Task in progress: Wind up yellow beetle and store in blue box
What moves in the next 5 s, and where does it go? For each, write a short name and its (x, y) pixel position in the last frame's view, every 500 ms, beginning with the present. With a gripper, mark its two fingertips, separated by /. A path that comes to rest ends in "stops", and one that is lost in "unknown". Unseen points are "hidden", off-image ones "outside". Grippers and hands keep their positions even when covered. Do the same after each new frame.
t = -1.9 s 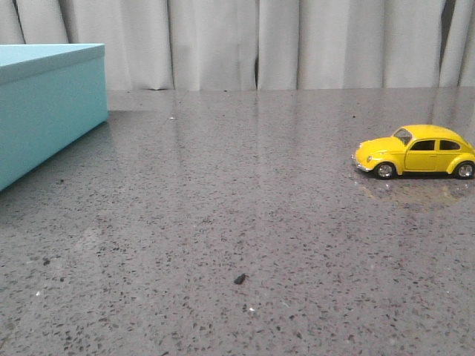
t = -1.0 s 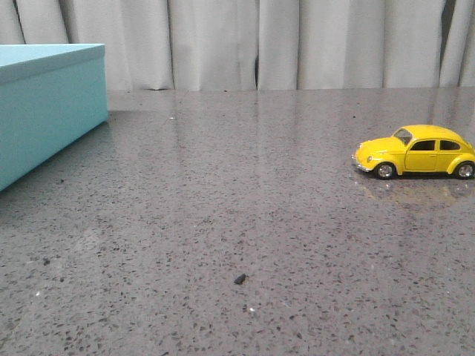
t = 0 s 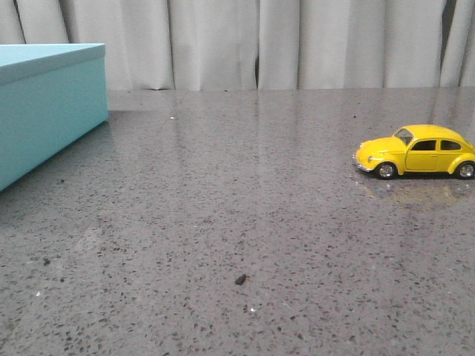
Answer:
right gripper: outside outside outside outside outside outside (418, 66)/(431, 67) (415, 111)/(429, 113) (417, 125)/(430, 126) (416, 127)/(427, 128) (410, 126)/(420, 127)

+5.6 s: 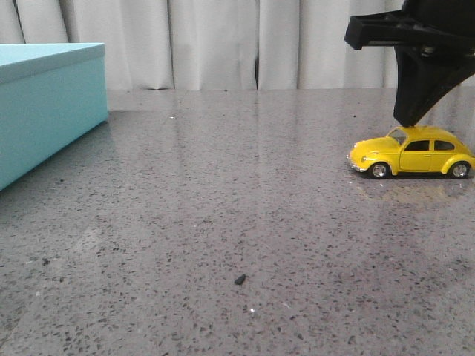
yellow toy beetle car: (412, 153) (447, 154) (468, 154) (412, 151) (171, 148) (115, 146) (104, 146) (104, 146) (104, 146) (105, 146) (108, 144)
left gripper: outside outside outside outside outside outside outside (47, 39)/(59, 27) (79, 106)/(93, 86) (102, 151)/(115, 128) (110, 159)/(119, 141)

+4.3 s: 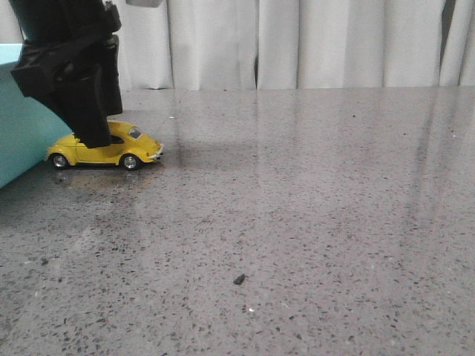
yellow toy beetle car: (104, 146) (106, 145) (110, 142) (83, 57) (27, 15) hidden hidden hidden hidden hidden hidden
left gripper: (98, 146)/(114, 121) (107, 157)/(118, 138) (112, 157)/(121, 140) outside outside outside outside outside outside outside outside

